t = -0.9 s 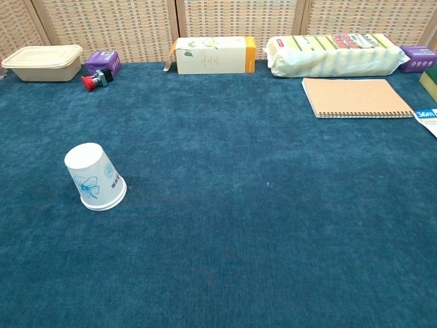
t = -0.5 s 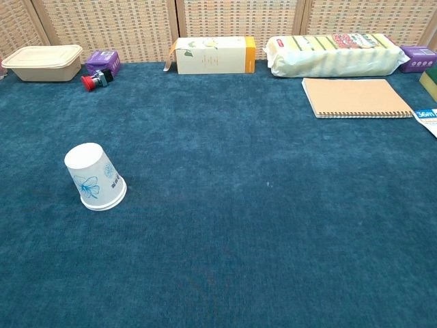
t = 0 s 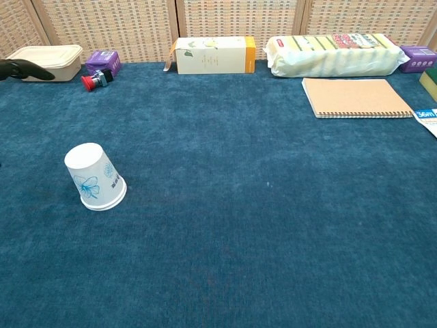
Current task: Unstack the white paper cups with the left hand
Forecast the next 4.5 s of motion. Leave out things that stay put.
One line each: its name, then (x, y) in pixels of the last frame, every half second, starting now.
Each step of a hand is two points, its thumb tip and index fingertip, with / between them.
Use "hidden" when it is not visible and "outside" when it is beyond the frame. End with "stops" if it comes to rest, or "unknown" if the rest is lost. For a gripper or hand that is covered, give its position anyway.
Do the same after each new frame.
white paper cup with blue flowers: (96, 176) (96, 176) (96, 176) (95, 176) (92, 175) (85, 153) (68, 124) (29, 102) (50, 156) (57, 161)
white paper cup with green flowers: (97, 180) (97, 180) (97, 180) (96, 179) (93, 178) (87, 157) (103, 169) stops
left robot hand: (0, 165)/(54, 77) (42, 169)/(87, 111) (59, 175)/(97, 127) (69, 175)/(99, 138) (68, 172)/(92, 142) (57, 150)/(82, 117) (37, 121)/(63, 86) (0, 96)/(13, 61) (25, 152)/(48, 123) (36, 158)/(57, 130)

